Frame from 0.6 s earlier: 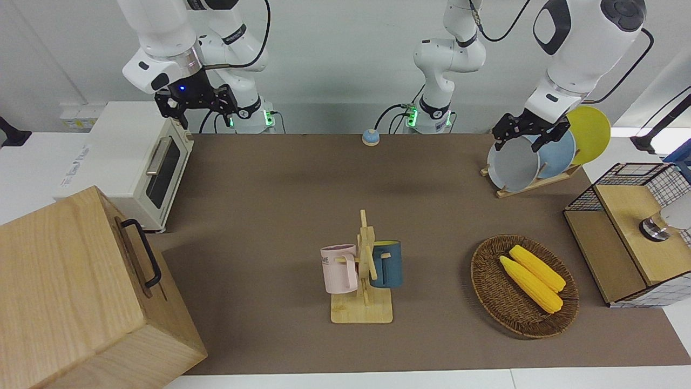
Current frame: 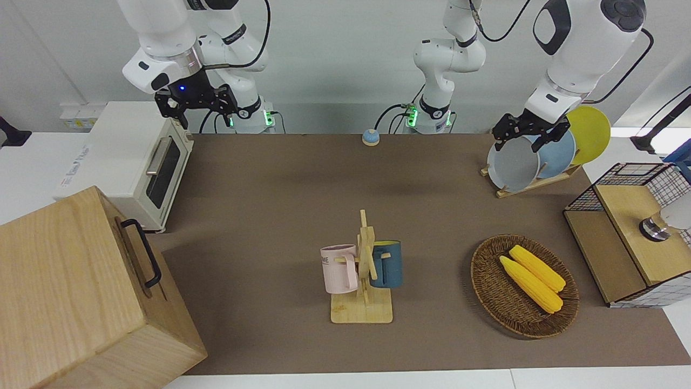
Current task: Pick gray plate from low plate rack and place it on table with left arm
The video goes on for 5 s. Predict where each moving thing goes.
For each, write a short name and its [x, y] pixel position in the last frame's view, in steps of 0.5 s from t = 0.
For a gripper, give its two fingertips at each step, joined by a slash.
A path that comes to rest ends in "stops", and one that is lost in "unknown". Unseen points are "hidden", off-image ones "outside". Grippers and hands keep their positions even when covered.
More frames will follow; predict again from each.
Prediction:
robot's left gripper: [499, 149]/[533, 150] [499, 149]/[533, 150] [501, 146]/[533, 147] [494, 136]/[526, 137] [490, 135]/[520, 136] [507, 136]/[538, 133] [524, 135]/[553, 129] [524, 140]/[552, 132] [519, 148]/[546, 137] [523, 150]/[536, 144] [526, 149]/[530, 148]

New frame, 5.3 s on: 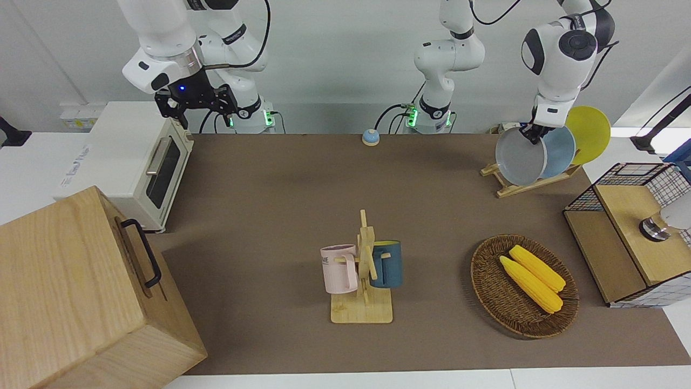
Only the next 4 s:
gray plate: [520, 157] [520, 146] [501, 148] [469, 157] [446, 166] [438, 172] [436, 176] [435, 180] [434, 184]
robot's left gripper: [534, 141]/[537, 140] [536, 129]/[539, 127] [507, 138]/[510, 137] [481, 150]/[485, 150] [464, 162]/[467, 164] [456, 168]/[459, 169] [454, 170]/[457, 171] [452, 168]/[467, 174] [470, 163]/[493, 167]

